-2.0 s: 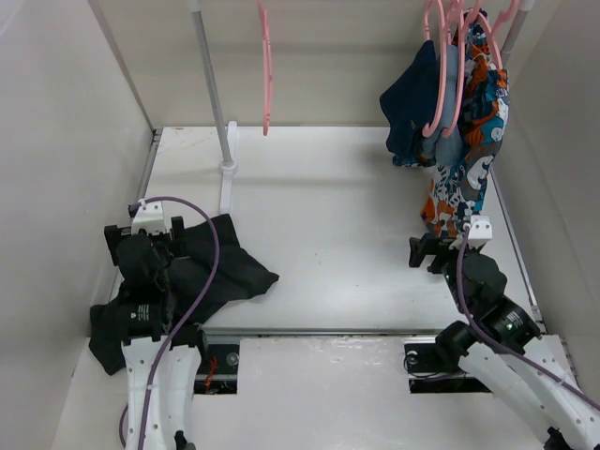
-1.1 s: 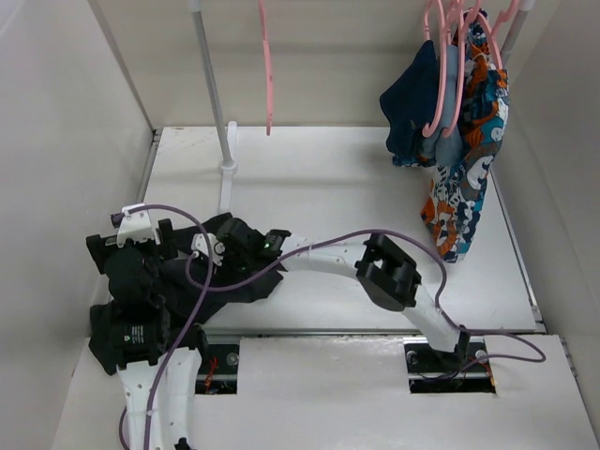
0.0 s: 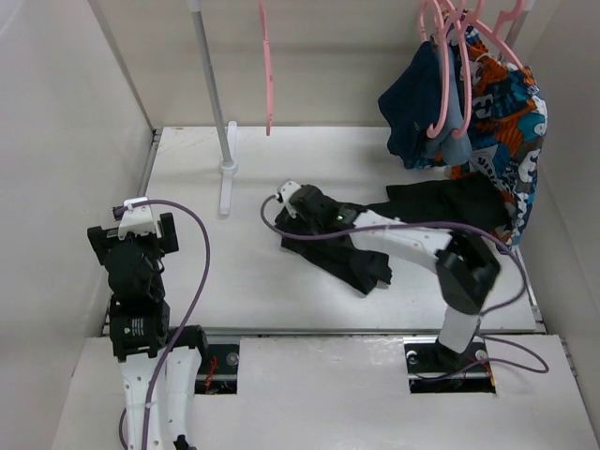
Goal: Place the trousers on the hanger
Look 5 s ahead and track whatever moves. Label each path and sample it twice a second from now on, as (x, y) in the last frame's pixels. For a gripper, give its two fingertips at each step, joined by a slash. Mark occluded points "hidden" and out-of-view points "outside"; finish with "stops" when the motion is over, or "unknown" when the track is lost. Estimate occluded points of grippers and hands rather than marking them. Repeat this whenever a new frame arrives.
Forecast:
black trousers: (394, 225) (375, 229) (277, 223) (318, 258) (321, 262) (315, 264) (286, 276) (295, 267) (295, 262) (291, 248) (313, 213)
robot's left gripper: (111, 229)/(158, 221) (109, 231)/(156, 221) (117, 222)/(164, 216) (208, 214)/(237, 237) (294, 256)/(302, 291) (311, 279)/(312, 283) (248, 235)/(269, 267) (254, 232)/(273, 263) (278, 241)/(279, 243) (183, 217)/(186, 219) (63, 170)/(66, 171)
robot's right gripper: (297, 239)/(318, 217) (278, 238)/(279, 236) (291, 179)/(293, 177) (371, 240)/(398, 247) (387, 237)/(412, 245) (372, 238)/(372, 238) (271, 257)/(280, 243) (316, 241)/(335, 227) (338, 230)/(364, 226) (343, 216)/(344, 216) (413, 164)/(414, 164)

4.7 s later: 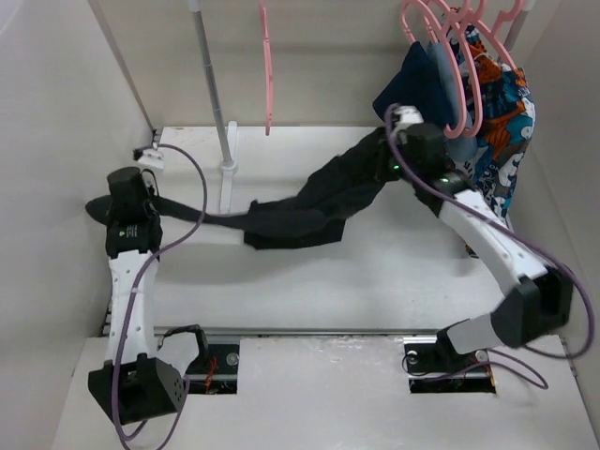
black trousers: (295, 206) (327, 218) (328, 229) (314, 236) (301, 230) (296, 212) (318, 229) (321, 263) (321, 268) (321, 269) (279, 284)
robot's left gripper: (117, 199)/(120, 200) (87, 200)/(93, 202) (131, 262)/(154, 283) (143, 227)/(176, 233) (157, 249)/(160, 249) (127, 169)/(130, 169) (133, 288)/(136, 289) (107, 278)/(136, 287) (152, 227)/(179, 238) (155, 237)/(184, 247) (167, 230)/(196, 240)
robot's right gripper: (368, 164)/(370, 164) (411, 199)/(412, 200) (432, 231)/(433, 232) (435, 233)/(436, 233) (436, 233)/(437, 233) (452, 194)/(453, 195) (444, 260)/(445, 261) (458, 252)/(478, 281) (355, 217)/(385, 208) (329, 214)/(329, 214) (259, 301)/(258, 276)

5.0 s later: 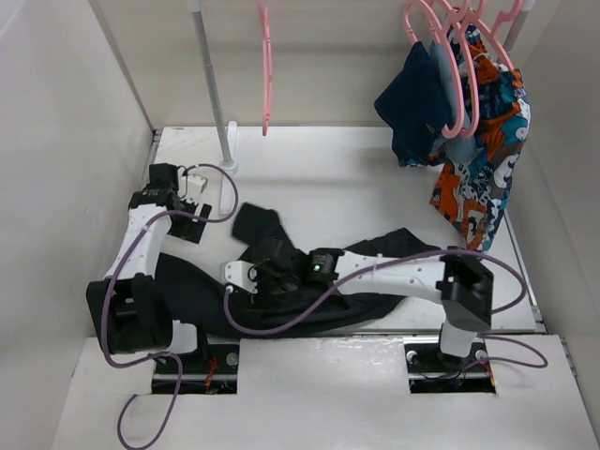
black trousers: (279, 284) (277, 285) (277, 285) (277, 284) (277, 281) (277, 267) (275, 264) (280, 267) (281, 266) (281, 266) (287, 263)
robot's left gripper: (167, 230)/(196, 240) (226, 208)/(252, 224) (262, 229)/(264, 230) (253, 222)/(255, 223) (232, 211)/(234, 212) (137, 207)/(140, 207) (142, 232)/(144, 233) (156, 201)/(182, 212) (108, 259)/(143, 264) (109, 269)/(143, 270) (123, 255)/(125, 255)
robot's right gripper: (259, 301)/(258, 276) (340, 215)/(366, 203) (387, 237)/(415, 239) (395, 271)/(415, 277) (396, 277)/(396, 277) (448, 220)/(448, 220) (441, 240)/(441, 240) (431, 237)/(453, 241) (424, 251)/(446, 257) (440, 248)/(440, 248) (451, 234)/(451, 234)

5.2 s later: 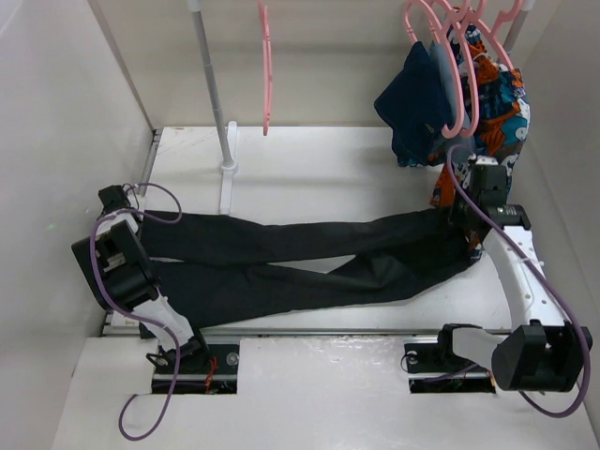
black trousers: (291, 262) (309, 256) (309, 255) (309, 255) (306, 252) (317, 264) (321, 268) (293, 247) stops
robot's left gripper: (121, 252)/(123, 253) (102, 223)/(112, 226) (131, 240)/(165, 240) (160, 247)/(163, 247) (122, 213)/(125, 213) (143, 310)/(175, 320) (160, 311)/(164, 311) (119, 236)/(132, 238) (124, 269)/(151, 272) (122, 272)/(152, 275) (125, 264)/(155, 265)
robot's right gripper: (457, 215)/(457, 215) (477, 187)/(477, 187) (467, 194)/(467, 194) (467, 197)/(467, 197) (475, 191)/(475, 191) (481, 206)/(492, 211) (454, 233)/(482, 249) (433, 233)/(460, 246) (433, 259)/(448, 273) (421, 276)/(437, 299) (430, 281)/(430, 281)

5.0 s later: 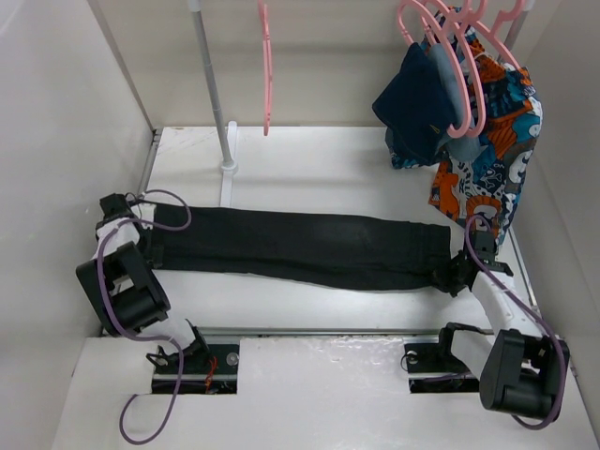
black trousers: (292, 247) (292, 243) (292, 244) (292, 258) (292, 259) (292, 259) (299, 255) (306, 250) (310, 251) (308, 256) (307, 257)
robot's left gripper: (125, 264)/(155, 265) (118, 269)/(147, 269) (124, 266)/(126, 266) (101, 269)/(137, 272) (114, 267)/(146, 262) (131, 266)/(133, 265) (119, 240)/(121, 239) (115, 229)/(117, 229) (132, 251)/(134, 251) (134, 255)/(136, 254) (106, 278)/(144, 278)
robot's right gripper: (430, 281)/(430, 281) (440, 267)/(440, 267) (454, 263)/(455, 265) (471, 242)/(490, 264) (427, 256)/(447, 274) (433, 265)/(436, 267) (451, 225)/(452, 226) (462, 217)/(463, 218) (458, 237)/(459, 238) (471, 246)/(472, 247) (481, 255)/(503, 283)

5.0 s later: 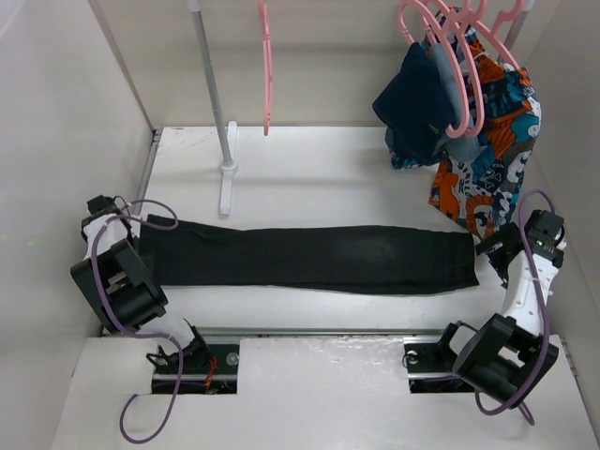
black trousers: (307, 257) (307, 257) (305, 252) (325, 248) (305, 251) (276, 242) (265, 247) (258, 254) (256, 258) (257, 259) (272, 253)
robot's left gripper: (107, 280)/(145, 280) (106, 267)/(144, 266) (106, 268)/(144, 267) (107, 255)/(145, 255) (162, 239)/(192, 242) (182, 255)/(184, 256) (169, 249)/(189, 251) (149, 237)/(175, 233) (164, 225)/(195, 226) (178, 248)/(201, 255) (186, 239)/(210, 246)
robot's right gripper: (481, 255)/(503, 283) (455, 271)/(473, 297) (452, 261)/(453, 261) (490, 220)/(492, 221) (402, 192)/(405, 192) (280, 189)/(282, 189) (217, 230)/(219, 228) (185, 265)/(198, 242) (244, 268)/(261, 237) (324, 242)/(350, 236) (344, 243)/(344, 243)

